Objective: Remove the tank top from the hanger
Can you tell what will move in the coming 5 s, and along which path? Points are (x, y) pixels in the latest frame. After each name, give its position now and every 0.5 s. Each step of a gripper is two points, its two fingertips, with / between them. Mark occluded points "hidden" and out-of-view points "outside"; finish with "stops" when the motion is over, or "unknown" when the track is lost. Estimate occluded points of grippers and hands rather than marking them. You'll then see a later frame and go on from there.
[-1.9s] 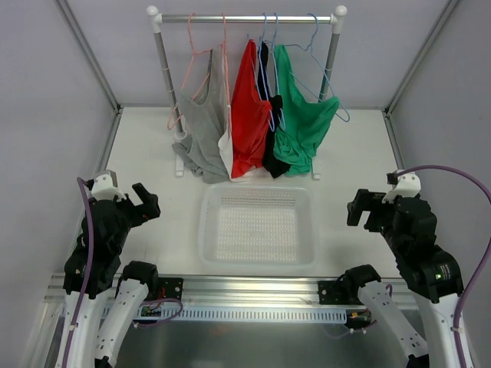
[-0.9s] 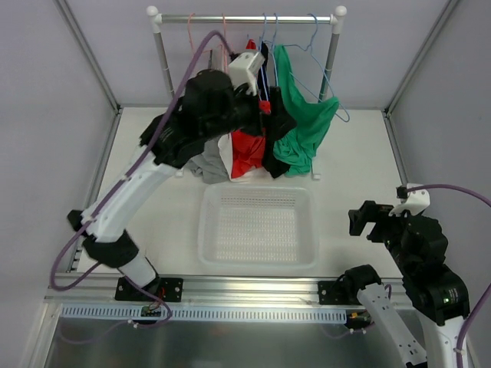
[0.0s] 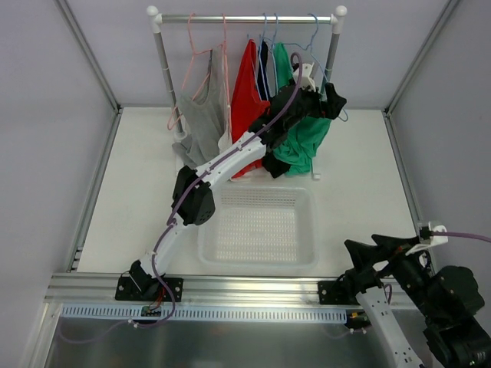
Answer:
green tank top: (301, 123) (300, 123) (300, 123) (300, 122) (301, 120) (301, 120) (306, 126) (310, 136) (317, 150) (317, 159) (312, 156)
light blue wire hanger: (309, 72) (308, 72) (308, 70) (310, 69) (312, 68) (315, 67) (325, 73) (334, 91) (353, 123) (358, 144) (346, 141)
robot's left gripper: (320, 94)/(344, 99) (319, 79)/(338, 83) (319, 70)/(325, 71) (321, 72)/(328, 72) (331, 76)/(332, 76) (334, 80)/(335, 80) (347, 81)/(348, 81) (351, 106)/(352, 106) (367, 133)/(368, 133) (364, 161)/(364, 161) (347, 153)/(347, 153)
robot's right gripper: (348, 240)/(374, 235) (356, 254)/(383, 245) (352, 252)/(379, 244) (351, 251)/(378, 244) (349, 250)/(376, 243) (349, 250)/(377, 242) (355, 245)/(384, 241) (367, 240)/(398, 238) (395, 224)/(427, 226) (394, 198)/(429, 197) (364, 184)/(394, 167)

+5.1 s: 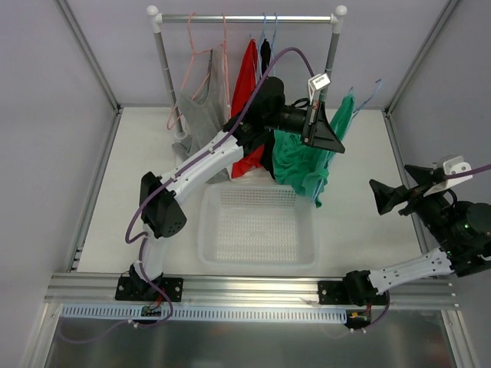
light blue wire hanger: (342, 138) (341, 135) (340, 131) (341, 131) (345, 133) (348, 134) (349, 134) (348, 133) stops
robot's left gripper: (345, 150)/(345, 150) (340, 146)/(341, 146) (340, 142)/(340, 142) (345, 144)/(345, 144) (350, 142)/(350, 142) (351, 145)/(351, 145) (351, 145)/(351, 145) (350, 143)/(350, 143) (350, 141)/(350, 141) stops
robot's right gripper: (373, 178)/(408, 165) (387, 160)/(427, 167) (373, 131)/(398, 139) (357, 124)/(374, 121) (363, 114)/(374, 113) (357, 107)/(369, 106) (357, 107)/(364, 107) (356, 106)/(367, 104) (357, 110)/(367, 109) (356, 105)/(363, 104) (377, 98)/(377, 98)

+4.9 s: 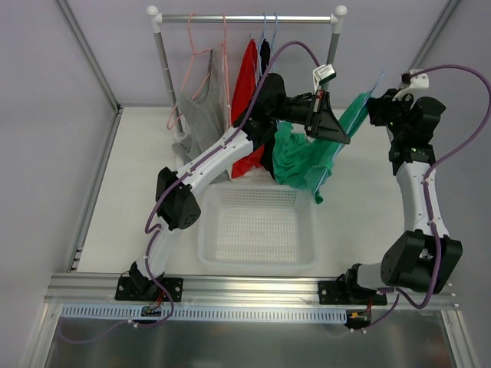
green tank top: (314, 152) (322, 144) (324, 143) (330, 148) (337, 152) (337, 160) (331, 173) (325, 173) stops
light blue wire hanger: (349, 130) (353, 124) (357, 127) (350, 93) (342, 59) (337, 48) (333, 55) (332, 78) (331, 111) (320, 93) (303, 73)
robot's left gripper: (350, 140)/(350, 140) (351, 137)/(351, 137) (354, 140)/(354, 140) (364, 91)/(365, 91) (352, 56)/(353, 56) (346, 76)/(346, 77) (343, 80)/(343, 81) (338, 104)/(338, 104) (338, 133)/(339, 133) (332, 109)/(333, 109) (315, 77)/(316, 77)
robot's right gripper: (369, 100)/(369, 100) (395, 82)/(395, 82) (400, 77)/(400, 77) (433, 134)/(433, 134) (438, 141)/(438, 141) (419, 167)/(419, 167) (409, 184)/(410, 184) (396, 157)/(397, 159) (349, 154)/(367, 169) (350, 157)/(369, 171) (348, 159)/(368, 172)

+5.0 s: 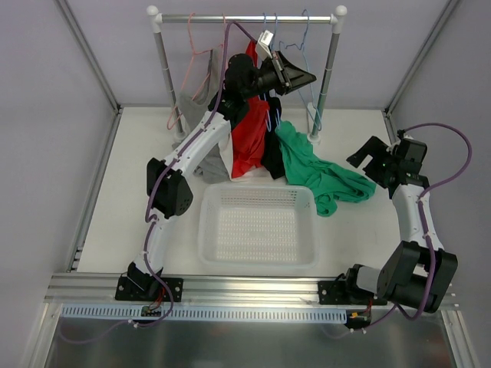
green tank top: (322, 173) (322, 173) (322, 173) (321, 173) (319, 173) (317, 173) (319, 172) (332, 162) (351, 152) (340, 168) (330, 185)
light blue wire hanger: (302, 72) (302, 74) (303, 75) (300, 75) (296, 75) (293, 74) (290, 74) (293, 74) stops
robot's left gripper: (315, 77)/(315, 77) (314, 79)/(314, 78) (312, 82)/(317, 75) (301, 66)/(312, 59) (287, 93)/(303, 91) (229, 150)/(246, 160) (196, 175)/(216, 186) (180, 185)/(203, 196) (164, 198)/(190, 209) (150, 204)/(179, 210) (149, 205)/(178, 210)
robot's right gripper: (348, 159)/(367, 173) (343, 161)/(363, 174) (340, 161)/(360, 173) (327, 165)/(348, 174) (302, 158)/(325, 159) (301, 176)/(312, 175) (320, 170)/(320, 170) (359, 137)/(359, 137) (404, 70)/(404, 70) (399, 71)/(399, 71) (338, 148)/(338, 148)

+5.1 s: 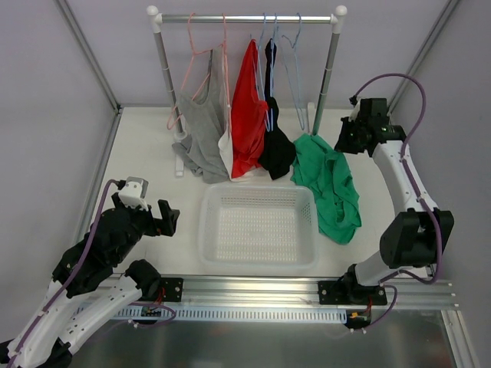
green tank top: (328, 187) (332, 171) (359, 137) (296, 192) (296, 200) (343, 188) (309, 205) (307, 204) (305, 203) (304, 196) (311, 165)
robot's right gripper: (336, 148)/(336, 148) (351, 83)/(351, 83) (442, 10)/(442, 10) (285, 94)/(285, 94) (300, 102)/(300, 102) (437, 94)/(437, 94) (331, 196)/(333, 197) (314, 192)/(335, 202) (316, 196)/(336, 204) (330, 195)/(331, 195) (344, 136)/(344, 136)

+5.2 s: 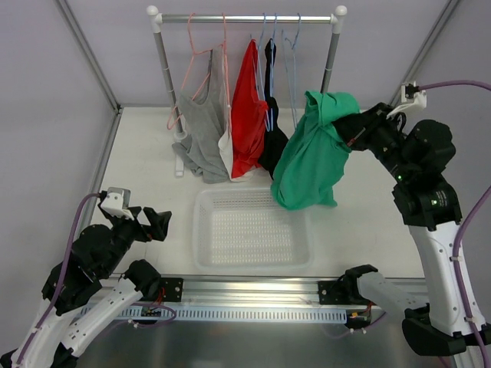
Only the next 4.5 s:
green tank top: (315, 151) (305, 152) (295, 168) (289, 155) (279, 160) (267, 193) (259, 223) stops
robot's left gripper: (141, 207)/(170, 211) (139, 207)/(168, 212) (140, 207)/(168, 212) (140, 207)/(168, 212) (139, 207)/(167, 212) (139, 207)/(167, 212) (136, 207)/(165, 209) (130, 204)/(161, 200) (120, 206)/(150, 197) (120, 206)/(150, 197)
robot's right gripper: (333, 116)/(333, 116) (320, 75)/(320, 75) (323, 104)/(323, 103) (285, 116)/(285, 116) (295, 100)/(295, 100) (268, 165)/(269, 165) (252, 211)/(252, 211) (256, 215)/(273, 204) (307, 196)/(334, 188) (327, 199)/(358, 197)

